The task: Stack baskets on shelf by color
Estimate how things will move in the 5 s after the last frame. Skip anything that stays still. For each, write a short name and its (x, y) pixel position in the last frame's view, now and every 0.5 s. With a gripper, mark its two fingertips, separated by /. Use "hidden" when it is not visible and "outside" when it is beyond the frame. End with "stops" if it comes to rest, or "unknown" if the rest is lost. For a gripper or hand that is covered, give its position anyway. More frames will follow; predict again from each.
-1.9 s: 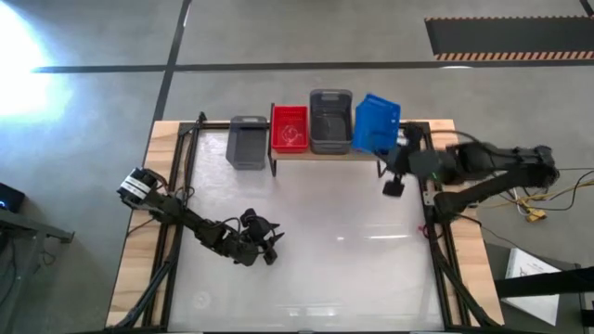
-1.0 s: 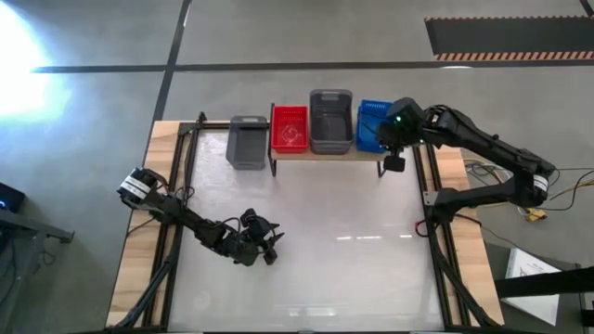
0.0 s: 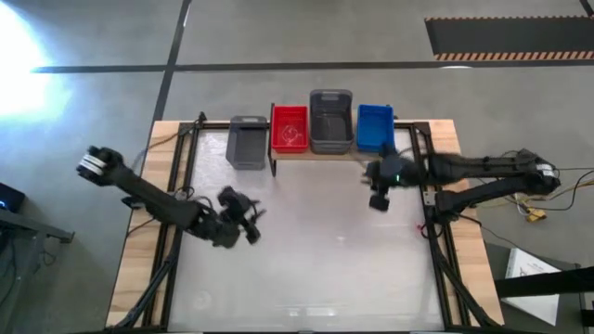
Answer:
gray plastic basket: (247, 143) (247, 143) (247, 143) (228, 157) (261, 177) (290, 171) (313, 126) (327, 100) (327, 101) (326, 102) (330, 107)
robot's left gripper: (263, 203)/(268, 210) (241, 163)/(246, 171) (247, 155)/(250, 167) (239, 180)/(239, 181) (243, 216)/(243, 216) (298, 208)/(298, 208) (337, 136)/(337, 136) (334, 136)/(334, 136) (335, 133)/(335, 133) (333, 134)/(333, 135) (333, 132)/(334, 138)
robot's right gripper: (361, 177)/(362, 172) (348, 249)/(347, 246) (343, 253)/(342, 249) (331, 262)/(331, 259) (349, 259)/(349, 256) (355, 264)/(355, 261) (352, 265)/(352, 262) stops

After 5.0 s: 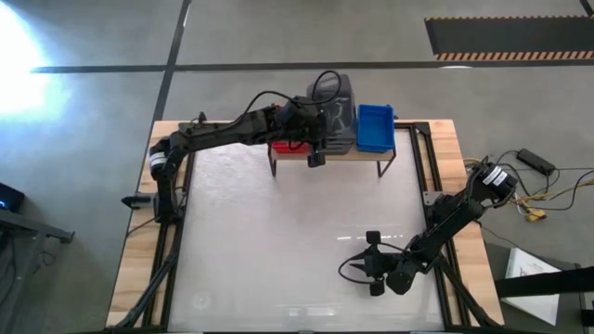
robot's left gripper: (333, 132)/(334, 138) (335, 136)/(335, 136) (332, 133)/(332, 133) (333, 137)/(333, 137) (333, 129)/(334, 133) (325, 118)/(325, 123) (325, 124)/(325, 130) (324, 124)/(325, 132) (327, 133)/(327, 133) (325, 129)/(325, 129) (320, 136)/(320, 136)

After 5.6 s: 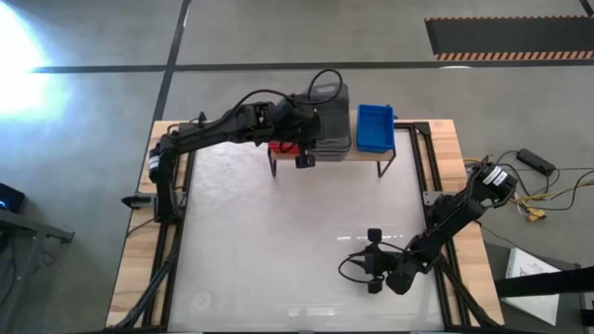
robot's left gripper: (321, 130)/(322, 136) (320, 128)/(321, 134) (293, 144)/(294, 148) (263, 171)/(263, 172) (243, 176)/(243, 177) (234, 183)/(234, 184) (235, 186)/(235, 188) (236, 193)/(236, 194) stops
robot's right gripper: (349, 261)/(349, 258) (348, 260)/(348, 257) (354, 256)/(354, 256) (350, 228)/(350, 228) (368, 211)/(368, 211) (380, 208)/(380, 208) (379, 213)/(379, 213) stops

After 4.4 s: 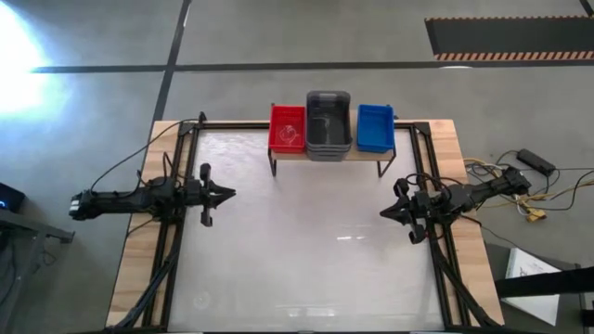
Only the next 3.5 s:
robot's right gripper: (379, 215)/(379, 215) (379, 215)/(379, 215) (376, 191)/(376, 191) stops

